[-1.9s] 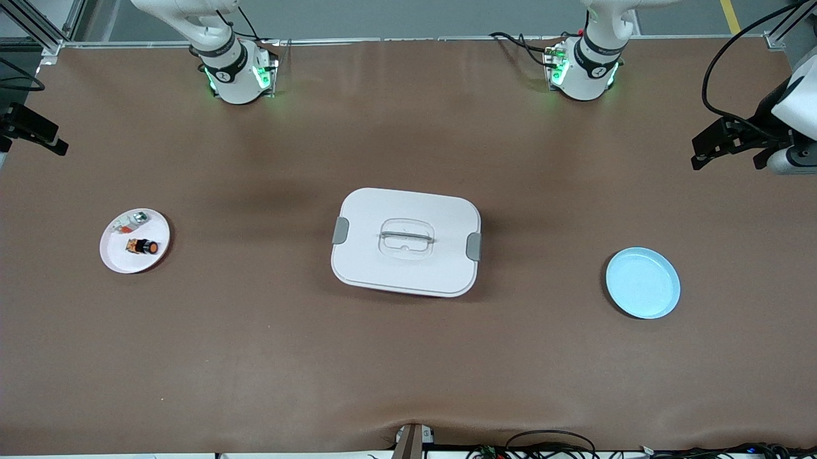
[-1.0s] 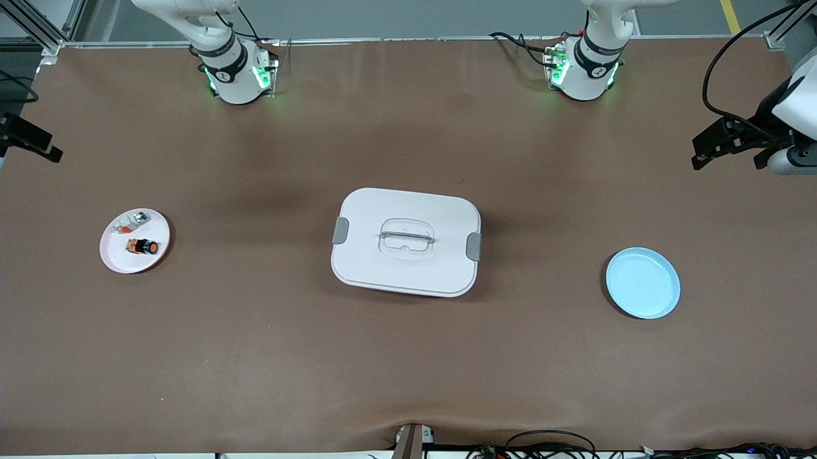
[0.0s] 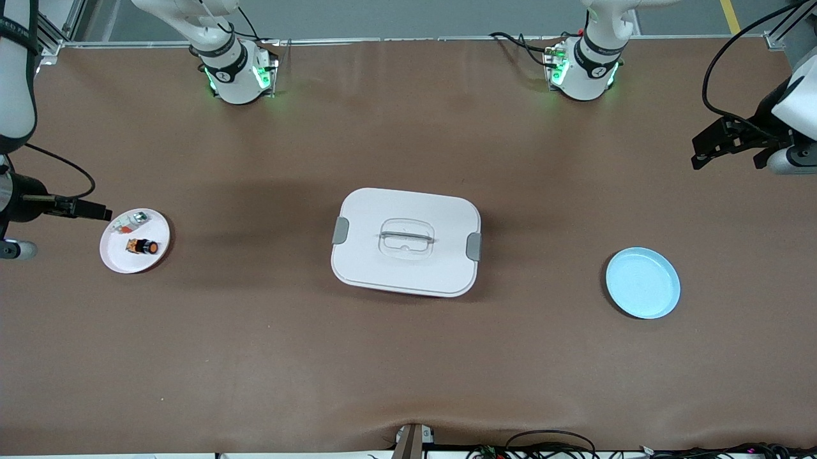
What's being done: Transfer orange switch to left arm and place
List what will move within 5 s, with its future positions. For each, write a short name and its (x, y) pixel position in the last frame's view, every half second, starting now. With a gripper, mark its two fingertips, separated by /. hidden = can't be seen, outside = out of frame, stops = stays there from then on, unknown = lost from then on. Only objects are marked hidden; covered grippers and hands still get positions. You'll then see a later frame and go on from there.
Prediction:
robot's right gripper: (65, 209)/(108, 215) (67, 228)/(108, 235) (74, 239)/(111, 246) (77, 246)/(111, 252) (98, 250)/(130, 254) (107, 249)/(138, 251) (117, 250)/(146, 252) (123, 248)/(152, 250) (123, 248)/(152, 249) (128, 248)/(149, 249) (127, 242)/(148, 245)

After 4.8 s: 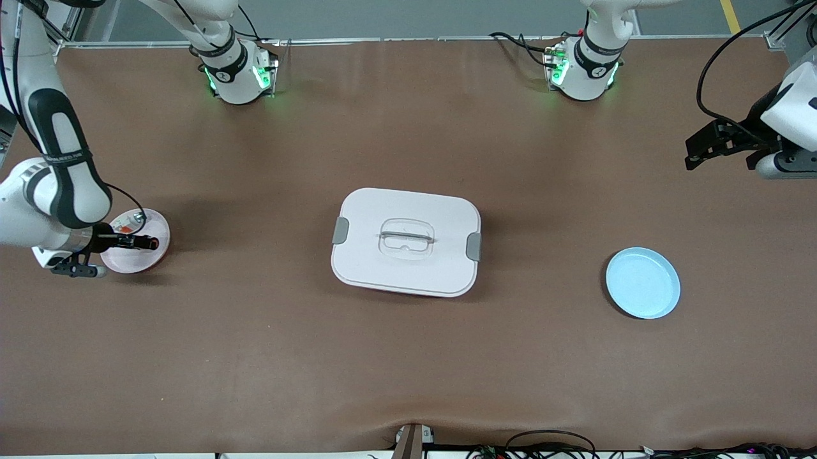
orange and black switch: (143, 242) (156, 235) (203, 229) (262, 222) (319, 216) (359, 220) (386, 224) (394, 223) (408, 226) (419, 230) (419, 231)
robot's left gripper: (689, 166)/(745, 165) (690, 166)/(746, 165) (691, 165)/(748, 165) (655, 162)/(703, 168) (574, 171)/(612, 187) (490, 182)/(520, 199) (447, 197)/(471, 210) (419, 207)/(438, 219) (409, 208)/(428, 220) (403, 210)/(419, 221) (406, 218)/(415, 224)
robot's right gripper: (130, 243)/(151, 245) (137, 232)/(160, 240) (190, 223)/(211, 238) (250, 212)/(270, 232) (311, 206)/(327, 232) (351, 209)/(363, 239) (381, 213)/(389, 244) (389, 209)/(394, 243) (405, 207)/(409, 242) (415, 210)/(417, 245) (415, 212)/(417, 247)

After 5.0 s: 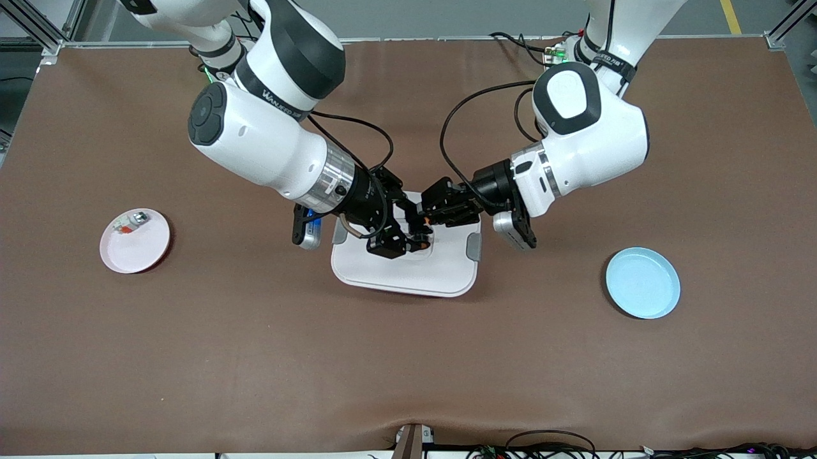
orange and black switch: (419, 231) (436, 246) (517, 295) (563, 308) (603, 302) (639, 296) (649, 289) (646, 285) stops
robot's left gripper: (406, 218)/(415, 224) (425, 233)/(433, 241) (504, 283)/(515, 290) (553, 299)/(565, 308) (598, 295)/(608, 306) (645, 290)/(652, 302) (653, 283)/(656, 296) (652, 280)/(654, 292) (649, 281)/(650, 292) (651, 273)/(660, 305) (666, 276)/(685, 311)
robot's right gripper: (415, 212)/(417, 247) (393, 210)/(398, 256) (296, 221)/(312, 262) (202, 220)/(226, 252) (142, 217)/(179, 236) (92, 213)/(139, 217) (86, 210)/(133, 211) (79, 211)/(126, 212) (65, 216)/(113, 218) (36, 197)/(88, 200) (33, 190)/(85, 192)

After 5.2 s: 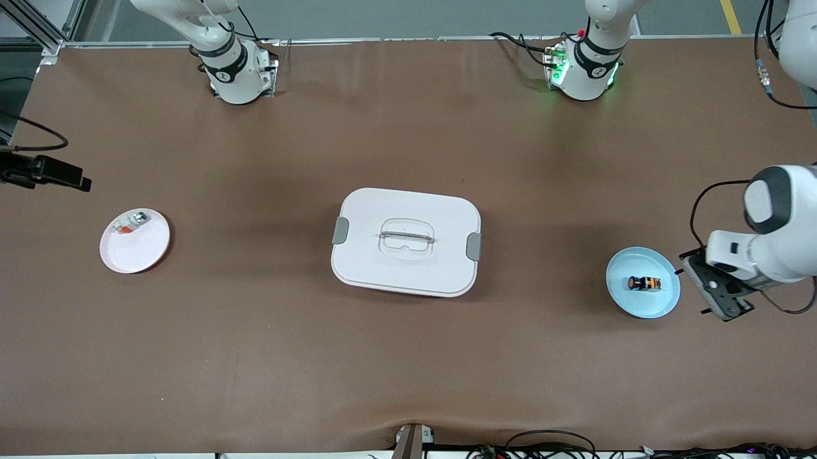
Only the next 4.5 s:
robot's left gripper: (678, 274)/(702, 310) (712, 271)/(748, 305) (711, 265)/(759, 287) (709, 250)/(761, 261) (669, 226)/(721, 228) (667, 206)/(724, 203) (676, 169)/(730, 166) (667, 150)/(721, 149) (681, 149)/(736, 148) (681, 148)/(736, 148)
robot's right gripper: (37, 184)/(88, 186) (36, 169)/(86, 172) (26, 162)/(78, 165) (34, 154)/(84, 156) (33, 153)/(83, 155) (31, 152)/(82, 154) (26, 159)/(77, 162) stops

